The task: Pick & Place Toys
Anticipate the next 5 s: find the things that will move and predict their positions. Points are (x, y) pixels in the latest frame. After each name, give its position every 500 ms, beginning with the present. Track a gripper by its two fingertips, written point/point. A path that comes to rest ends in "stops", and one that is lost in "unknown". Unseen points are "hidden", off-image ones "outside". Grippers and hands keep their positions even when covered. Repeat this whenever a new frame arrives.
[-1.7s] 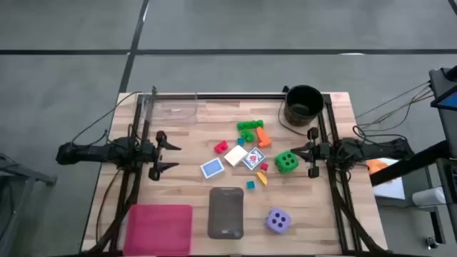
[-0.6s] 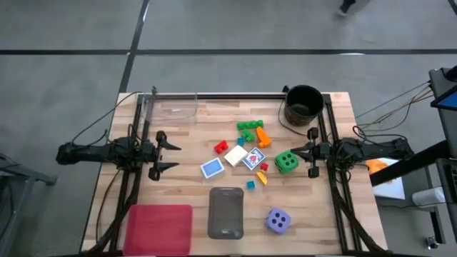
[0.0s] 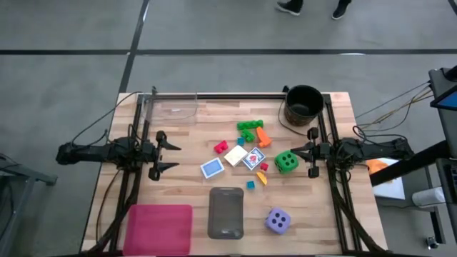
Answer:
robot's left gripper: (181, 150)/(179, 164) (181, 150)/(179, 164) (181, 150)/(179, 164) (181, 149)/(179, 163) (181, 145)/(180, 159) (181, 145)/(180, 159) (181, 145)/(180, 159) (181, 145)/(180, 159) (181, 145)/(180, 159) (181, 143)/(181, 157) (181, 139)/(182, 157)
robot's right gripper: (290, 151)/(290, 151) (290, 151)/(290, 151) (290, 151)/(290, 151) (290, 151)/(290, 151) (290, 151)/(290, 151) (291, 150)/(291, 150) (291, 148)/(291, 148) (292, 146)/(292, 145) (289, 145)/(290, 140) (286, 141)/(291, 127) (270, 146)/(277, 128)

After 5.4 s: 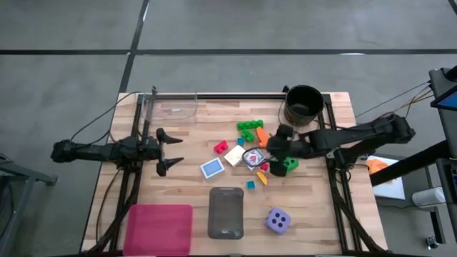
small red block: (264, 166) (264, 166) hidden hidden hidden hidden (242, 186) (239, 194) (235, 202) stops
robot's right gripper: (265, 160)/(269, 141) (264, 171)/(267, 153) (263, 175)/(265, 157) (263, 171)/(264, 163) (263, 169)/(263, 167) (258, 168)/(259, 166) (245, 182)/(244, 179) (241, 197)/(240, 195) (237, 205)/(235, 201) (236, 202)/(233, 195) (233, 209)/(226, 193)

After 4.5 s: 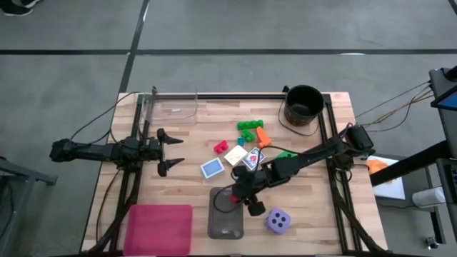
short green block: (248, 136) hidden hidden hidden (248, 136) (248, 136) hidden hidden (230, 169) (232, 186) (230, 200)
robot's right gripper: (236, 202)/(233, 195) (233, 209)/(226, 193) (221, 190)/(216, 173) (234, 149)/(236, 135) (245, 140)/(248, 128) (245, 143)/(248, 131) (246, 141)/(247, 135) (240, 135)/(242, 128) (226, 168)/(224, 160) (236, 201)/(232, 193) (231, 204)/(227, 197)

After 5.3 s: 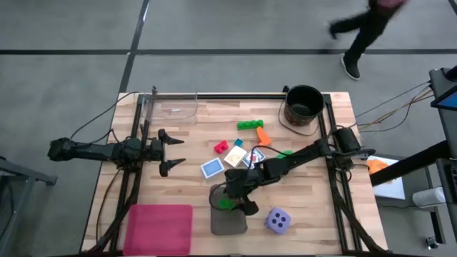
short green block: (227, 204) (227, 211) (226, 217) stops
yellow-orange flat block: hidden hidden hidden hidden (261, 178) hidden hidden hidden hidden (233, 196) (231, 200)
robot's right gripper: (231, 209)/(224, 193) (228, 212)/(219, 197) (223, 204)/(218, 193) (241, 183)/(240, 173) (254, 181)/(255, 170) (257, 184)/(262, 168) (259, 185)/(263, 173) (261, 178)/(261, 175) (250, 176)/(250, 173) (230, 198)/(229, 194) (231, 202)/(229, 194)

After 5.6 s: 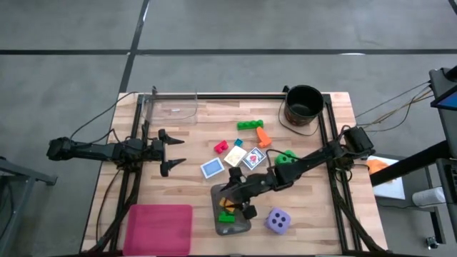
long green block: (250, 125) (250, 125) (250, 125) (250, 125) (250, 125) (250, 125) (251, 124) (230, 127) (235, 180) (227, 193) (224, 194)
robot's right gripper: (224, 206)/(220, 192) (234, 188)/(232, 174) (240, 150)/(243, 137) (245, 134)/(248, 122) (243, 129)/(244, 118) (244, 134)/(244, 124) (244, 127)/(244, 123) (224, 134)/(223, 129) (232, 187)/(228, 182) (222, 200)/(219, 195) (220, 204)/(214, 192)

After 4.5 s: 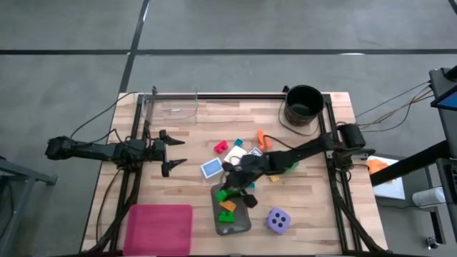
large orange block: (264, 141) (264, 141) (264, 141) (264, 141) (264, 141) (264, 141) (264, 141) (264, 141) (263, 140) (261, 137) (235, 135)
robot's right gripper: (222, 200)/(219, 195) (220, 204)/(214, 192) (219, 205)/(212, 189) (221, 201)/(216, 192) (226, 172)/(225, 165) (235, 154)/(239, 140) (249, 139)/(256, 127) (254, 142)/(261, 130) (256, 143)/(261, 135) (253, 136)/(255, 131) (229, 138)/(230, 131)

